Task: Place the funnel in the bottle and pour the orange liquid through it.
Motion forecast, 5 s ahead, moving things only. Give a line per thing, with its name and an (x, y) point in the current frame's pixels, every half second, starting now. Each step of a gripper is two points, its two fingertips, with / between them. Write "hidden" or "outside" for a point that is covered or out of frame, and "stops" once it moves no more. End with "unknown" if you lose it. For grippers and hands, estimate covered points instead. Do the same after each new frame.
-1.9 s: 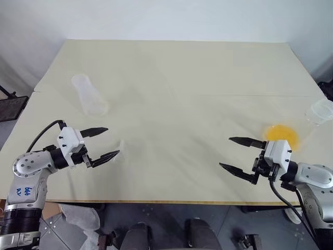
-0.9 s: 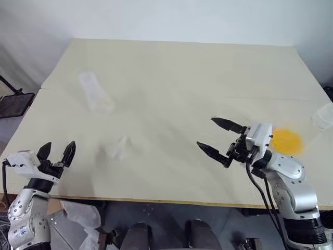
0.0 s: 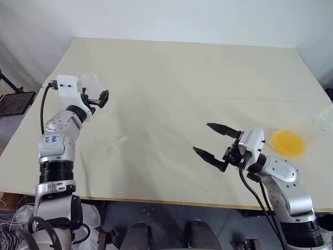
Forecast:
frosted plastic bottle: (98, 94) (101, 92) (136, 100) (187, 124) (200, 128) stops
clear conical flask: (303, 133) (304, 134) (305, 134) (309, 136) (310, 136) (310, 136) (306, 135) (305, 134) (308, 136) (309, 137) (306, 135)
left gripper: (85, 89)/(107, 90) (86, 81)/(110, 80) (127, 83)/(146, 90) (192, 106)/(198, 124) (208, 112)/(213, 131) (212, 107)/(216, 131) (192, 95)/(198, 119) (100, 110)/(116, 127) (77, 147)/(95, 162) (119, 156)/(132, 171) (123, 144)/(132, 153)
right gripper: (193, 147)/(207, 124) (193, 147)/(208, 124) (207, 151)/(223, 128) (232, 163)/(254, 142) (235, 161)/(259, 141) (233, 161)/(257, 141) (225, 161)/(248, 140) (202, 166)/(214, 139) (193, 171)/(199, 142) (195, 169)/(202, 141) (195, 167)/(204, 140)

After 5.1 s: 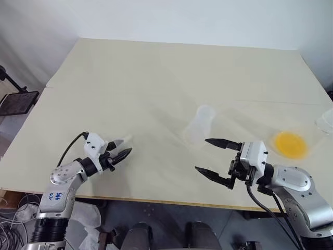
clear plastic funnel: (120, 145) (140, 122) (181, 82) (197, 97) (206, 104) (210, 107) stops
clear conical flask: (305, 134) (309, 136) (309, 136) (310, 137) (312, 137) (313, 137) (311, 137) (307, 134) stops
left gripper: (124, 141)/(132, 148) (141, 121)/(143, 123) (181, 87)/(182, 90) (197, 101)/(196, 104) (206, 108)/(205, 112) (222, 105)/(212, 119) (211, 88)/(202, 118) (165, 106)/(166, 129) (167, 106)/(170, 130) stops
right gripper: (195, 167)/(204, 140) (204, 165)/(218, 141) (223, 163)/(244, 143) (229, 158)/(254, 140) (235, 151)/(264, 135) (240, 150)/(271, 135) (265, 156)/(298, 146) (310, 163)/(332, 161) (319, 136)/(332, 137) (313, 125)/(332, 125) (312, 117)/(332, 116)

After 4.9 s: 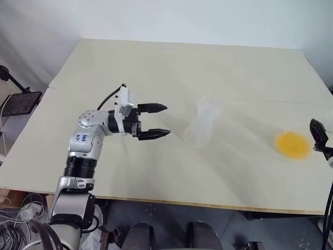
clear conical flask: (309, 134) (310, 134) (306, 128) (290, 112) (277, 99) (264, 85) (256, 74) (254, 67) (255, 63) (257, 62) (258, 60)
left gripper: (168, 108)/(171, 131) (168, 107)/(171, 132) (168, 106)/(171, 131) (168, 106)/(173, 130) (170, 107)/(176, 131) (171, 109)/(179, 131) (172, 110)/(181, 132) (173, 109)/(183, 132) (175, 109)/(184, 132) stops
right gripper: (313, 119)/(332, 117) (311, 114)/(332, 113) (312, 107)/(329, 106) (284, 90)/(309, 91) (263, 81)/(278, 91) (242, 72)/(247, 91) (228, 68)/(230, 90) (222, 68)/(224, 92) stops

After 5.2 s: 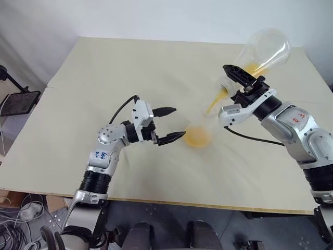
clear conical flask: (259, 58) (258, 57) (258, 55) (259, 55) (260, 54) (266, 58) (286, 83) (299, 126) (308, 135) (309, 137) (314, 140)
left gripper: (176, 109)/(186, 132) (176, 109)/(186, 132) (177, 109)/(187, 132) (178, 109)/(187, 131) (178, 108)/(188, 131) (178, 108)/(188, 131) (178, 108)/(188, 131) (176, 108)/(186, 131) (172, 107)/(183, 129) (166, 111)/(176, 133) (148, 126)/(155, 148)
right gripper: (223, 66)/(226, 91) (222, 66)/(226, 91) (221, 66)/(225, 91) (223, 64)/(227, 89) (225, 61)/(229, 87) (234, 58)/(243, 79) (268, 64)/(300, 62) (300, 105)/(325, 104) (307, 118)/(332, 118) outside (250, 155)/(264, 132)

